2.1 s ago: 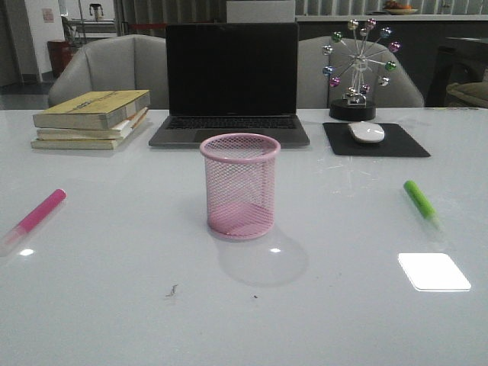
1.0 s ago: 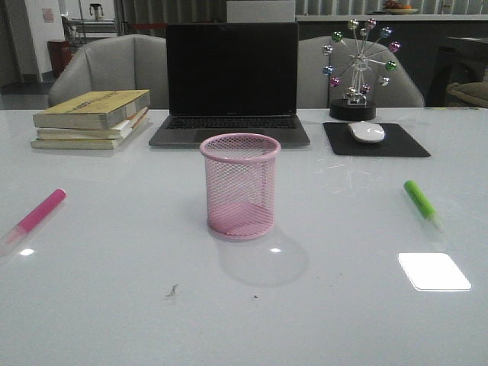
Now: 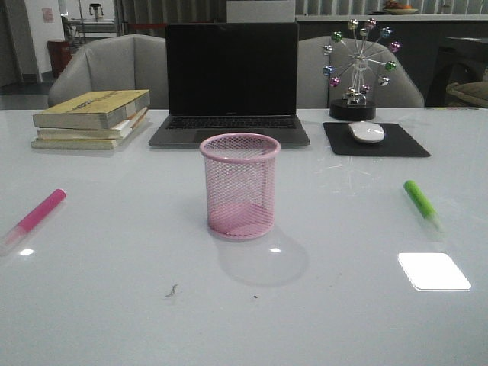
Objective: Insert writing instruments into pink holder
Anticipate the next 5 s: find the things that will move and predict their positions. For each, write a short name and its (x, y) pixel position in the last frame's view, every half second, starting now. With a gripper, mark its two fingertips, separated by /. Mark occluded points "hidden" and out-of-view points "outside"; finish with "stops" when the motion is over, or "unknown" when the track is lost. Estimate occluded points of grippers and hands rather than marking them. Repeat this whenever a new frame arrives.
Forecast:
green highlighter pen: (424, 206) (424, 206) (424, 206) (424, 206) (424, 206) (424, 206) (424, 206) (424, 206) (399, 176) (353, 82) (269, 92)
robot's right gripper: outside outside outside outside (445, 113)/outside (399, 173)/(441, 171) (398, 194)/(439, 193) (400, 205)/(423, 205) (373, 164)/(393, 163) (326, 56)/(347, 55) (251, 53)/(272, 54)

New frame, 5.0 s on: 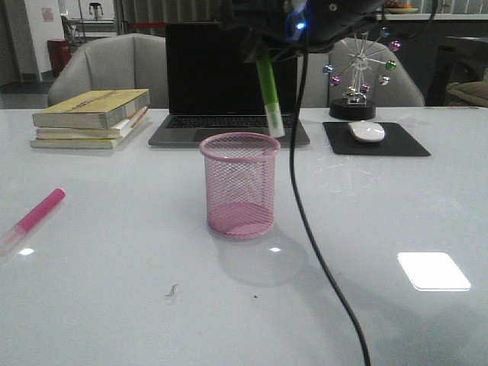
green highlighter pen: (269, 92) (248, 116) (235, 141) (236, 167) (236, 172) stops
robot's left gripper: outside outside outside outside outside outside outside (6, 73)/(44, 74) (30, 152)/(64, 153) (39, 192)/(72, 194) (43, 208)/(73, 210)
robot's right gripper: (251, 52)/(273, 54) (216, 73)/(238, 73) (216, 80)/(248, 79) outside outside outside outside outside outside outside outside

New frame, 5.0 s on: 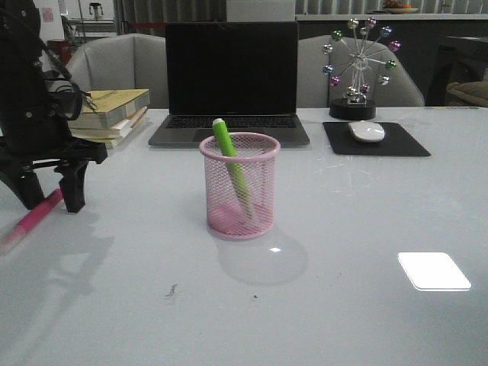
pink highlighter pen: (31, 221) (29, 220) (54, 138) (141, 37) (217, 59) (238, 121) (254, 159) (246, 169) stops
robot's left gripper: (43, 208)/(73, 210) (50, 210)/(65, 211) (76, 113)/(90, 114) outside outside (241, 72)/(257, 69) (230, 52)/(259, 46) outside outside outside outside

